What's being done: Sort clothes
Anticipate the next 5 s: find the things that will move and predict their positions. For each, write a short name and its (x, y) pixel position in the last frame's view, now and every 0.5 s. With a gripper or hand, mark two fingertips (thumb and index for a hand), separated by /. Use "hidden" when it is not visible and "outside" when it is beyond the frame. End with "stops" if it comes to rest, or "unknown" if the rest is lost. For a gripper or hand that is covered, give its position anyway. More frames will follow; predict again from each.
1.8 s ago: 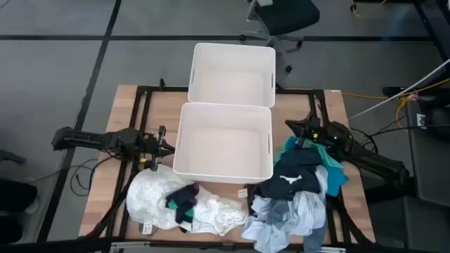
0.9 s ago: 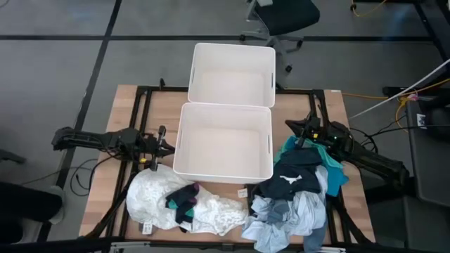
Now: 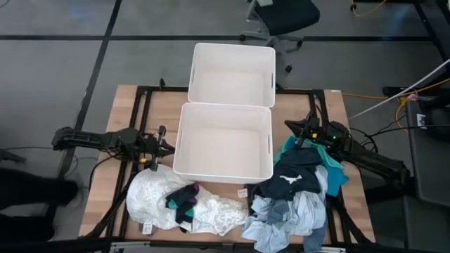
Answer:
robot's left gripper: (180, 152)/(180, 152) (180, 152)/(180, 152) (180, 152)/(180, 152) (179, 150)/(179, 150) (172, 146)/(172, 146) (169, 139)/(169, 139) (177, 139)/(177, 139) (169, 162)/(169, 162) (179, 182)/(179, 182) (192, 182)/(190, 188) (174, 172)/(171, 185)
robot's right gripper: (285, 123)/(285, 122) (285, 123)/(285, 122) (285, 123)/(285, 122) (285, 122)/(285, 122) (285, 121)/(285, 121) (292, 118)/(292, 118) (298, 119)/(298, 118) (291, 120)/(290, 120) (281, 127)/(281, 126) stops

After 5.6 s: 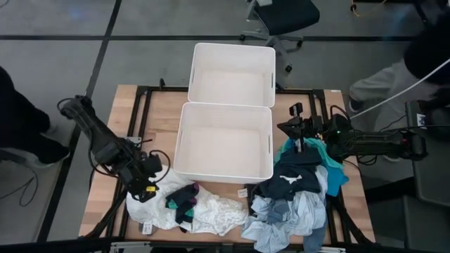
white garment: (181, 202) (181, 202) (182, 202) (183, 202) (183, 202) (183, 202) (184, 201) (180, 193) (176, 180) (184, 161) (192, 126)
dark socks with teal and purple patches: (183, 202) (183, 202) (182, 200) (182, 199) (182, 199) (183, 198) (185, 196) (189, 194) (207, 199) (223, 216) (229, 223)
robot's left gripper: (157, 177)/(159, 189) (163, 183)/(164, 195) (159, 176)/(160, 187) (163, 184)/(163, 193) (165, 186)/(165, 188) (161, 184)/(161, 186) (166, 178)/(166, 180) (168, 167)/(168, 169) (170, 164)/(170, 166) (169, 132)/(169, 135) (166, 81)/(168, 84)

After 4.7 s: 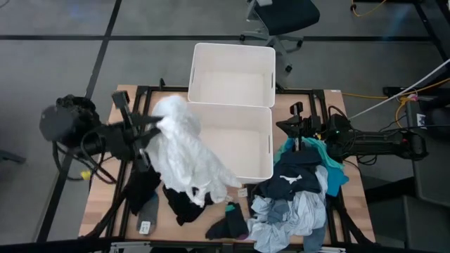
white garment: (187, 154) (196, 104) (207, 62) (216, 50) (219, 54) (221, 76) (225, 84) stops
human hand: outside outside outside outside (168, 236)/(158, 224) (189, 231)/(185, 220) (190, 231)/(184, 219) outside outside outside outside
robot's left gripper: (168, 115)/(169, 118) (167, 57)/(169, 60) (186, 12)/(189, 15) outside/(208, 0) (220, 20)/(221, 23) (222, 61)/(223, 63) (220, 65)/(222, 70) (216, 59)/(219, 68) (200, 99)/(202, 110) (180, 149)/(180, 161) (167, 182)/(168, 194)

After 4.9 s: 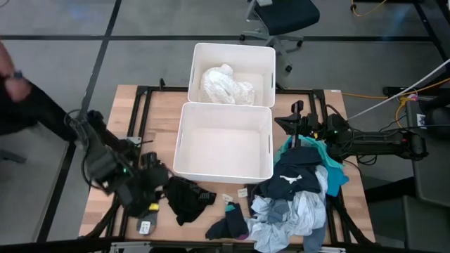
black underwear: (187, 199) (187, 199) (187, 199) (187, 199) (187, 202) (187, 201) (191, 188) (205, 139) (212, 69) (218, 44) (223, 58)
robot's left gripper: (168, 178)/(168, 190) (170, 194)/(171, 205) (173, 189)/(174, 199) (178, 188)/(178, 197) (175, 190)/(176, 194) (173, 198)/(173, 199) (180, 189)/(180, 190) (194, 134)/(194, 136) (199, 59)/(200, 60) (211, 36)/(212, 37) (221, 50)/(222, 51)

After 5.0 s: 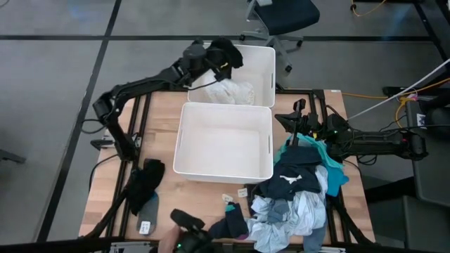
black garment: (144, 185) (144, 185) (144, 185) (144, 185) (144, 185) (144, 185) (144, 185) (144, 185) (144, 185) (148, 186) (153, 189)
robot's left gripper: (221, 50)/(222, 51) (217, 60)/(217, 61) (210, 56)/(215, 64) (202, 78)/(206, 89) (174, 127)/(177, 138) (155, 163)/(158, 173) (147, 177)/(151, 186) (144, 180)/(148, 188) (146, 182)/(148, 187) (149, 189)/(149, 190) (147, 190)/(148, 191)

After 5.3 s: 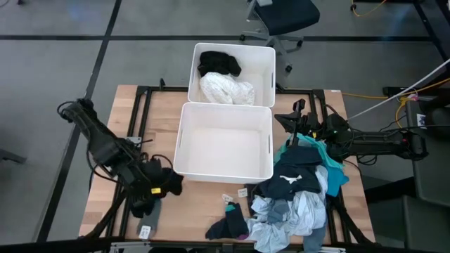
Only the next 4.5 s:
black garment: (156, 190) (179, 151) (198, 103) (206, 76) (212, 72) (213, 71) (211, 74) (209, 77) stops
robot's left gripper: (154, 185)/(155, 186) (173, 155)/(173, 157) (193, 94)/(193, 96) (205, 54)/(206, 56) (213, 50)/(214, 51) (214, 53)/(215, 55) (210, 52)/(214, 58) (205, 58)/(210, 67) (192, 109)/(194, 120) (173, 149)/(174, 160)

